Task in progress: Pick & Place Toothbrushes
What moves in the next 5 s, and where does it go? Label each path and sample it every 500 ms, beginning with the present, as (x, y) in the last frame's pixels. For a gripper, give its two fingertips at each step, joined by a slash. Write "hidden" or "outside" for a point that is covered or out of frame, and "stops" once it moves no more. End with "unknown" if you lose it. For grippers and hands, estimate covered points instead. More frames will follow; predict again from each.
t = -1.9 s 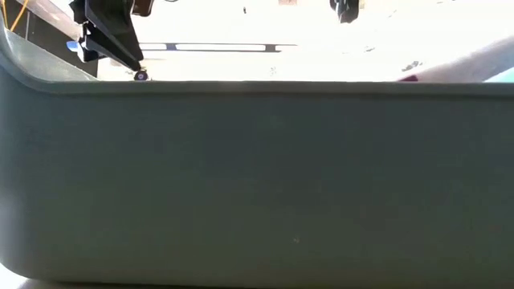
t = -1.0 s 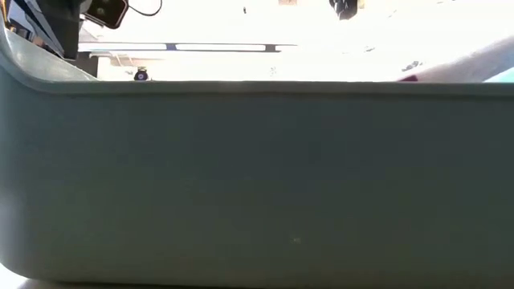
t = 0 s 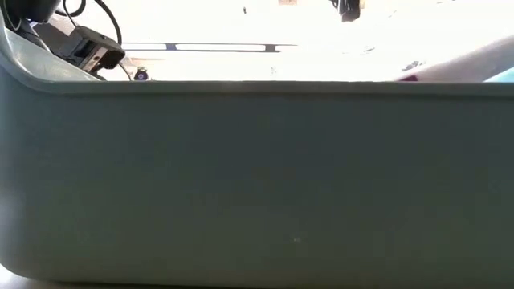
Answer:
left gripper: (63, 108)/(80, 111) (71, 112)/(92, 118) (80, 116)/(104, 124) (70, 136)/(98, 143) (62, 136)/(90, 143) (53, 131)/(82, 138) (47, 128)/(75, 136) (45, 129)/(71, 136) (49, 139)/(69, 144) (56, 146)/(61, 148) (56, 135)/(60, 136)

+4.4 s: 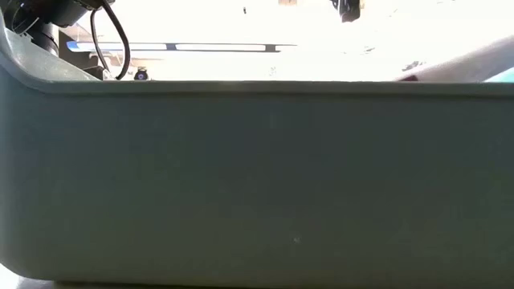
packaged toothbrush: hidden hidden hidden hidden hidden (161, 36) (197, 23) (221, 18) (243, 10) (250, 10) (253, 15)
left gripper: (56, 149)/(61, 150) (56, 137)/(60, 139) (55, 126)/(60, 127) (65, 109)/(69, 110) (116, 70)/(119, 69) (165, 35)/(167, 32) (200, 22)/(202, 19) (223, 18)/(225, 14) (246, 10)/(247, 6) (253, 8)/(255, 4) (255, 13)/(258, 9)
right gripper: (343, 22)/(335, 8) (343, 21)/(335, 8) (343, 21)/(335, 7) (343, 21)/(335, 7) outside outside outside outside (297, 0)/(299, 0) (277, 0)/(277, 0) (259, 0)/(260, 0)

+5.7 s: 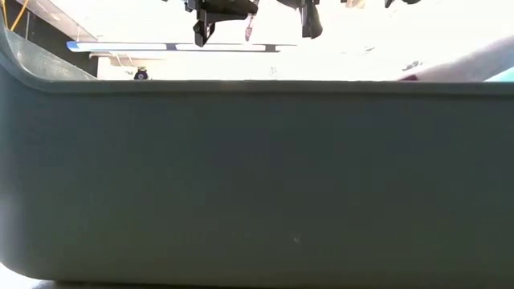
packaged toothbrush: (252, 15) (251, 15) (255, 14) (266, 11) (277, 8) (286, 1) hidden hidden hidden hidden hidden
left gripper: (255, 13)/(258, 9) (247, 21)/(258, 7) (233, 24)/(247, 5) (212, 21)/(219, 3) (191, 18)/(190, 0) (170, 17)/(167, 0) (161, 23)/(157, 1) (161, 24)/(157, 2) (161, 24)/(157, 2) (159, 27)/(156, 4) (158, 29)/(155, 7)
right gripper: (257, 0)/(257, 0) (256, 0)/(256, 0) (259, 0)/(259, 0) (269, 0)/(269, 0) (278, 0)/(278, 0) outside outside outside outside outside outside

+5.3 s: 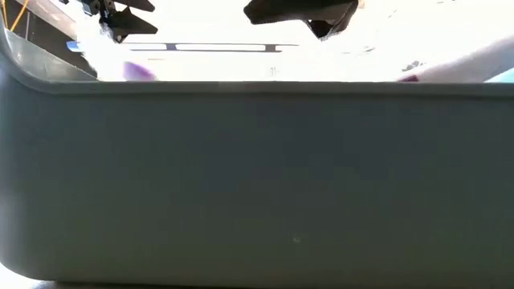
packaged toothbrush: (119, 66) (133, 85) (138, 92) stops
left gripper: (157, 31)/(154, 9) (155, 35)/(152, 13) (154, 36)/(152, 14) (153, 37)/(153, 14) (153, 37)/(153, 14) (153, 37)/(155, 13) (154, 43)/(158, 18) (157, 61)/(164, 38) (141, 77)/(161, 60) (120, 79)/(150, 71) (114, 81)/(141, 75)

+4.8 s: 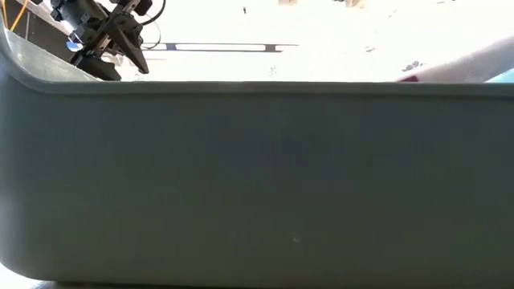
left gripper: (120, 79)/(147, 73) (105, 83)/(132, 78) (90, 87)/(116, 83) (100, 111)/(131, 111) (114, 140)/(146, 140) (114, 157)/(146, 157) (116, 159)/(148, 159) (133, 160)/(162, 157) (156, 158)/(183, 152) (170, 157)/(195, 149) (162, 161)/(187, 154)

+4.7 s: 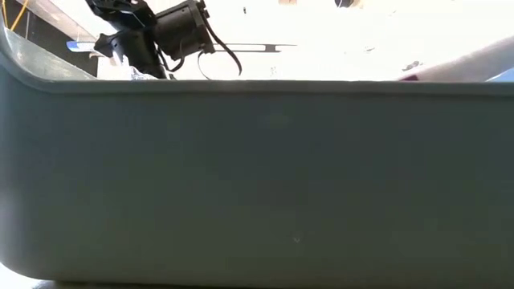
left gripper: (173, 157)/(197, 149) (155, 163)/(180, 157) (140, 169)/(165, 165) (130, 168)/(156, 165) (104, 159)/(133, 159) (100, 127)/(134, 128) (83, 73)/(137, 83) (64, 41)/(132, 50) (62, 38)/(126, 48) (75, 42)/(131, 52) (115, 63)/(155, 70)

